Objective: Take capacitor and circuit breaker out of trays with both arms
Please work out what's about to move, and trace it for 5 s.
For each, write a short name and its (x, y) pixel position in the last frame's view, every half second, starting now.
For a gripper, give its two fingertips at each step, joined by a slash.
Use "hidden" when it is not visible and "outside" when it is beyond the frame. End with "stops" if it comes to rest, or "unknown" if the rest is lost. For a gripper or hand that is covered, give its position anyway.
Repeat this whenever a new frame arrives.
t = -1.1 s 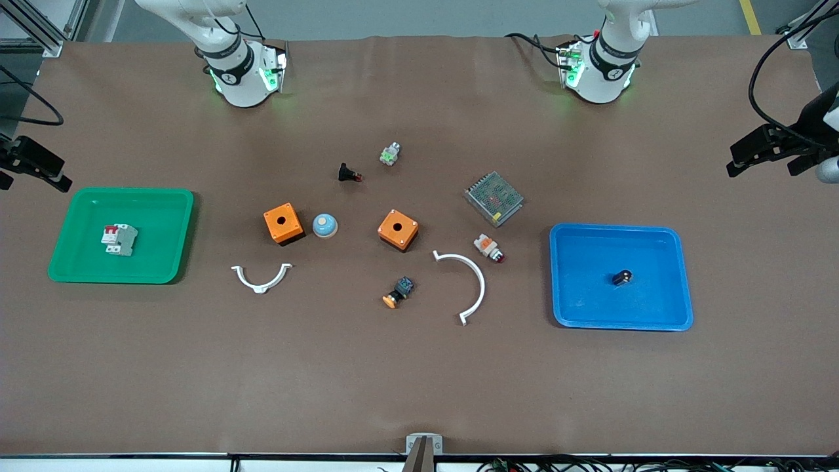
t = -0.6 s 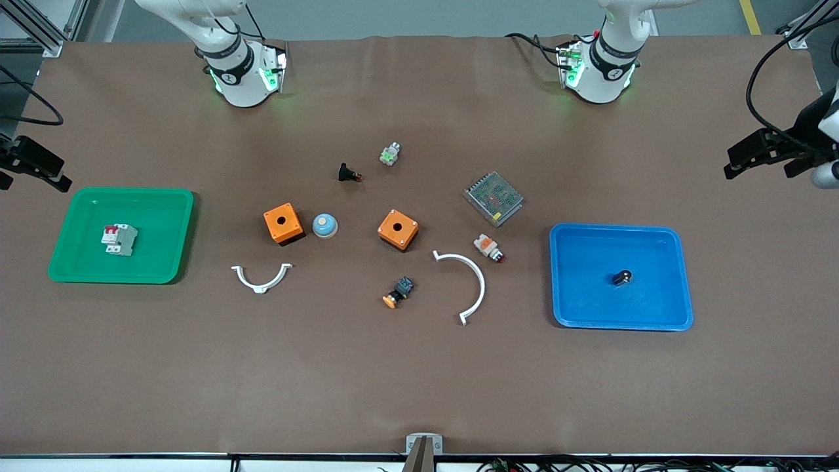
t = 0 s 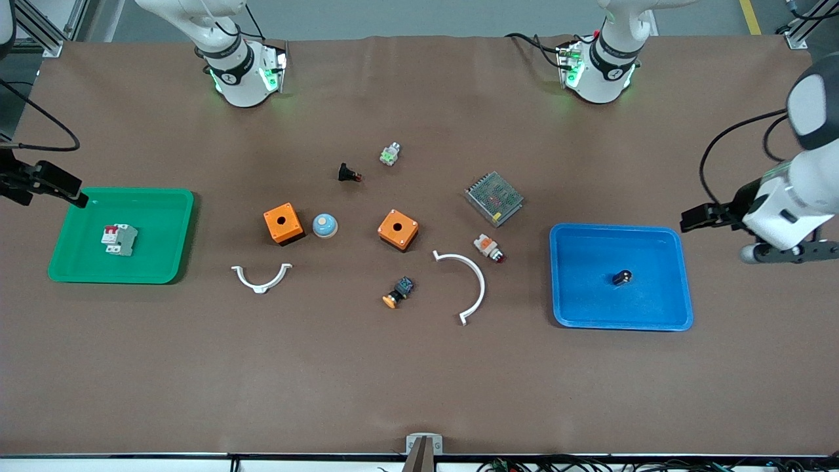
white circuit breaker: (119, 240) (119, 240) (119, 240) (119, 240) (119, 240) (119, 240) (112, 238) (101, 234) (125, 230) (229, 238) (294, 258)
small black capacitor: (623, 277) (623, 277) (623, 277) (623, 277) (623, 277) (623, 277) (630, 279) (619, 274) (570, 258) (498, 241) (455, 233)
robot's left gripper: (683, 228)/(728, 226) (638, 250)/(675, 246) (620, 267)/(647, 264) (611, 272)/(632, 269) (612, 275)/(632, 273) (615, 279)/(626, 278) (626, 288)/(639, 286) (623, 286)/(638, 286) (565, 266)/(579, 264) (498, 248)/(512, 245) (459, 237)/(472, 233)
robot's right gripper: (32, 201)/(83, 203) (37, 221)/(84, 224) (18, 236)/(59, 236) (79, 239)/(112, 239) (87, 235)/(119, 236) (103, 234)/(126, 234) (108, 234)/(121, 235) (60, 225)/(76, 224) (110, 224)/(128, 224) (221, 231)/(238, 232) (291, 254)/(306, 256)

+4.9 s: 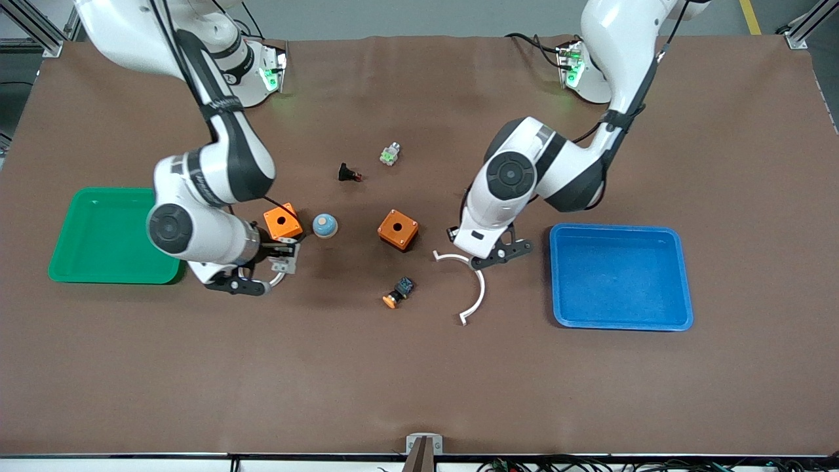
white circuit breaker: (283, 256) (320, 263) (334, 265) stops
small black capacitor: (455, 233) hidden hidden hidden hidden (437, 218) stops
robot's left gripper: (466, 239)/(479, 235) (441, 228)/(453, 223) (428, 222)/(439, 216) (428, 223)/(443, 214) (452, 259)/(482, 238) (562, 290)/(599, 268) (661, 267)/(704, 249) (721, 216)/(774, 204) (705, 176)/(754, 166) (691, 158)/(741, 151) (698, 168)/(751, 164)
robot's right gripper: (274, 250)/(290, 252) (317, 256)/(331, 259) (327, 259)/(342, 262) (300, 242)/(336, 248) (204, 214)/(242, 218) (108, 197)/(149, 201) (46, 186)/(95, 189) (21, 184)/(73, 187) (12, 182)/(65, 186) (5, 182)/(59, 185) (5, 181)/(59, 185)

